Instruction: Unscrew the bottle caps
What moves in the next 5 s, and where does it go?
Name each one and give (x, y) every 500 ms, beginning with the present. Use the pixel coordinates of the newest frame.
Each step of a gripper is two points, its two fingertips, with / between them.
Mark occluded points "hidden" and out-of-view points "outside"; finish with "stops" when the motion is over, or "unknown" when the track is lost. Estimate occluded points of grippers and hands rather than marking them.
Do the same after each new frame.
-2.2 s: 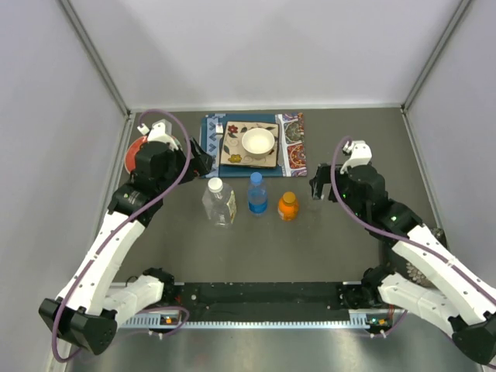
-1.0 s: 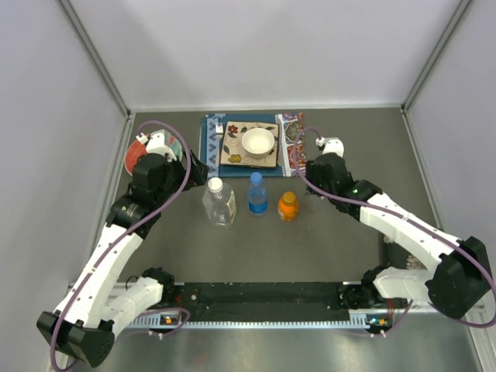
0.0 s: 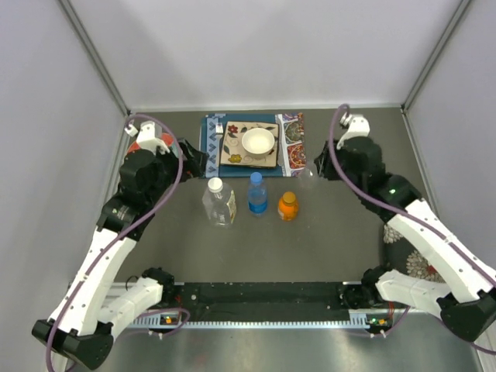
clear plastic bottle with red neck ring: (313, 172) (288, 173) (272, 175) (269, 173) (268, 170) (269, 167) (269, 163) (269, 161) (268, 161) (267, 162) (267, 166)
robot's left gripper: (182, 159)/(207, 154) (232, 124)/(248, 132) (264, 151)/(267, 172) (270, 162)/(274, 184) (274, 171)/(276, 186) (269, 167)/(275, 182) (266, 160)/(280, 176) (263, 157)/(279, 172) (263, 160)/(279, 174) (262, 159)/(278, 173) (266, 164)/(279, 178)
robot's right gripper: (318, 160)/(326, 160) (303, 150)/(309, 149) (292, 151)/(295, 149) (287, 151)/(290, 148) (286, 150)/(288, 148) (289, 147)/(297, 142) (296, 134)/(308, 132) (286, 132)/(296, 131) (281, 131)/(287, 131) (278, 136)/(283, 136) (278, 140)/(281, 139)

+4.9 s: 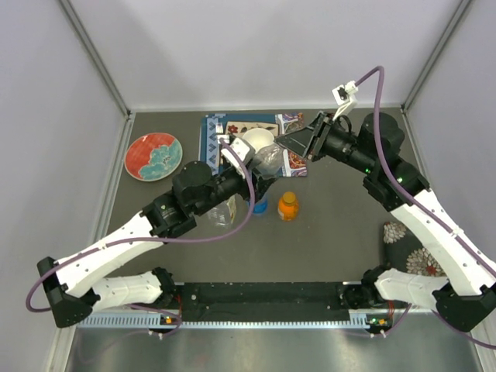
clear plastic bottle with red neck ring: (266, 164) (270, 178) (270, 192) (270, 199) (275, 175) (265, 158) (267, 159) (269, 163) (269, 177) (268, 200) (268, 203)
red bottle cap: hidden (284, 150) (289, 169) (292, 179) (294, 153) (279, 135) (280, 137) (281, 139) hidden (290, 176) (291, 183)
robot's left gripper: (263, 162)/(278, 176) (281, 180)/(280, 195) (281, 207)/(269, 220) (285, 198)/(277, 212) (280, 171)/(287, 188) (261, 157)/(277, 171) (261, 158)/(278, 172) (261, 159)/(278, 173) (275, 176)/(281, 193) (282, 205)/(271, 219) (279, 214)/(265, 225)
robot's right gripper: (277, 139)/(280, 139) (280, 153)/(281, 148) (285, 187)/(282, 179) (289, 192)/(283, 171) (290, 142)/(299, 127) (285, 133)/(298, 130) (279, 132)/(290, 131) (277, 133)/(281, 133) (280, 151)/(282, 146) (285, 184)/(282, 175) (288, 194)/(283, 184)

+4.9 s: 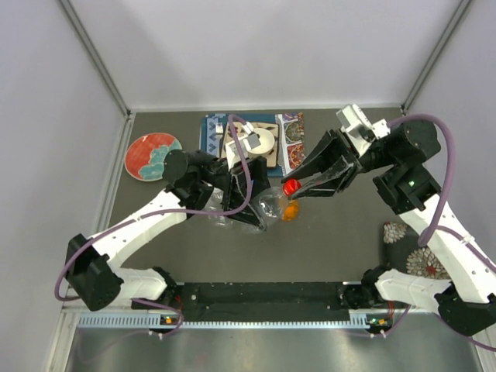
clear plastic bottle with red neck ring: (267, 207) (270, 194) (273, 170) (269, 156) (269, 156) (268, 158) (267, 160) (264, 177) (262, 195) (259, 203) (268, 183)
red bottle cap: (291, 187) (291, 172) (291, 145) (281, 135) (280, 137) (280, 138) (278, 140) (282, 158) (286, 176) (287, 190) (291, 164)
robot's left gripper: (280, 213)/(266, 225) (284, 197)/(274, 213) (279, 170)/(288, 185) (259, 157)/(276, 169) (259, 158)/(277, 170) (259, 158)/(277, 170) (258, 160)/(275, 173) (267, 178)/(270, 193) (274, 199)/(263, 212) (273, 203)/(259, 217) (277, 185)/(269, 200)
robot's right gripper: (287, 193)/(283, 184) (289, 192)/(280, 168) (298, 136)/(307, 122) (289, 127)/(304, 126) (278, 129)/(291, 129) (278, 130)/(282, 130) (274, 133)/(278, 132) (271, 152)/(273, 146) (283, 180)/(281, 171) (287, 193)/(283, 184) (285, 175)/(282, 154)

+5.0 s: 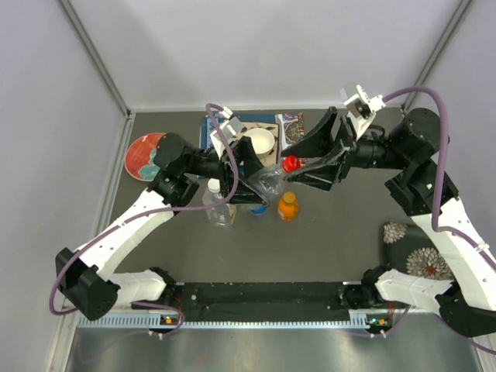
clear plastic bottle with red neck ring: (268, 183) (277, 179) (272, 164) (270, 161) (270, 162) (271, 171) (272, 191) (273, 208) (272, 204) (271, 195) (260, 183)
red bottle cap: (291, 164) (300, 158) (291, 143) (288, 141) (288, 142) hidden hidden (298, 187) (298, 186) (305, 168) (339, 114)
robot's left gripper: (277, 185)/(270, 200) (282, 178)/(285, 194) (268, 160)/(283, 176) (265, 159)/(281, 174) (264, 159)/(280, 175) (275, 169)/(286, 186) (289, 198)/(280, 214) (289, 212)/(274, 226) (284, 204)/(271, 219) (282, 192)/(275, 208) (266, 182)/(268, 200)
robot's right gripper: (285, 174)/(282, 154) (284, 133)/(293, 124) (288, 130)/(301, 129) (282, 132)/(294, 131) (283, 136)/(287, 136) (284, 144)/(286, 142) (289, 174)/(288, 166) (295, 196)/(291, 188) (296, 195)/(292, 186) (294, 173)/(293, 166) (334, 133)/(340, 134)

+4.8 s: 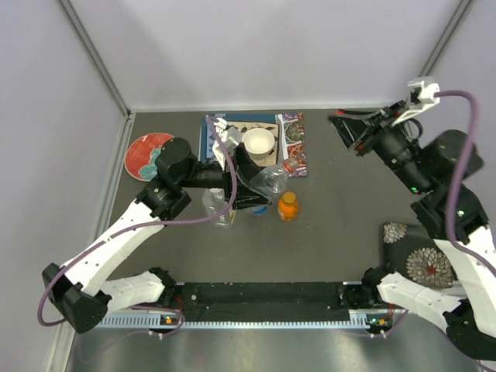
clear plastic bottle with red neck ring: (268, 183) (245, 184) (243, 189) (243, 191) (245, 192) (250, 190) (256, 187) (265, 180) (292, 152) (319, 124) (342, 125)
red bottle cap: (339, 114) hidden hidden (330, 188) stops
robot's left gripper: (276, 184)/(275, 200) (253, 181)/(257, 200) (249, 187)/(255, 204) (250, 189)/(255, 206) (250, 191)/(256, 207) (253, 191)/(259, 206) (260, 183)/(267, 197) (265, 184)/(272, 198) (265, 183)/(272, 198) (228, 163)/(249, 184) (183, 170)/(211, 181)
robot's right gripper: (330, 113)/(336, 111) (332, 174)/(337, 176) (332, 185)/(336, 187) (329, 187)/(335, 188) (324, 186)/(335, 189) (319, 137)/(338, 145) (291, 153)/(302, 146) (272, 164)/(280, 156) (273, 163)/(275, 161) (308, 112)/(316, 111) (371, 116)/(378, 118)

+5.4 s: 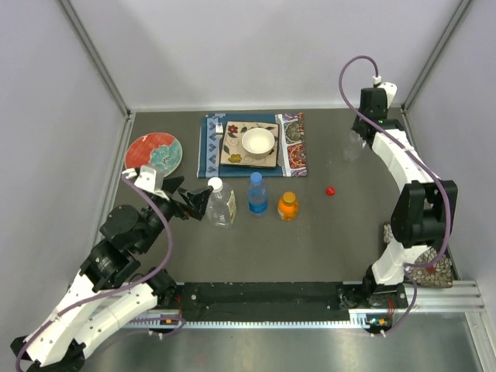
clear plastic bottle with red neck ring: (356, 143) (349, 149) (347, 151) (348, 161) (351, 184) (352, 200) (355, 202) stops
robot's left gripper: (184, 177)/(211, 186) (190, 178)/(217, 187) (193, 179)/(220, 188) (193, 180)/(219, 189) (195, 181)/(220, 190) (197, 183)/(222, 193) (204, 189)/(226, 200) (210, 193)/(230, 205) (211, 195)/(231, 206) stops
robot's right gripper: (362, 126)/(369, 128) (355, 132)/(362, 134) (351, 131)/(360, 134) (344, 135)/(356, 138) (343, 138)/(355, 141) (347, 148)/(363, 154) (343, 189)/(361, 196) (350, 213)/(369, 219) (352, 216)/(372, 223) (352, 216)/(368, 222) (352, 218)/(364, 223)

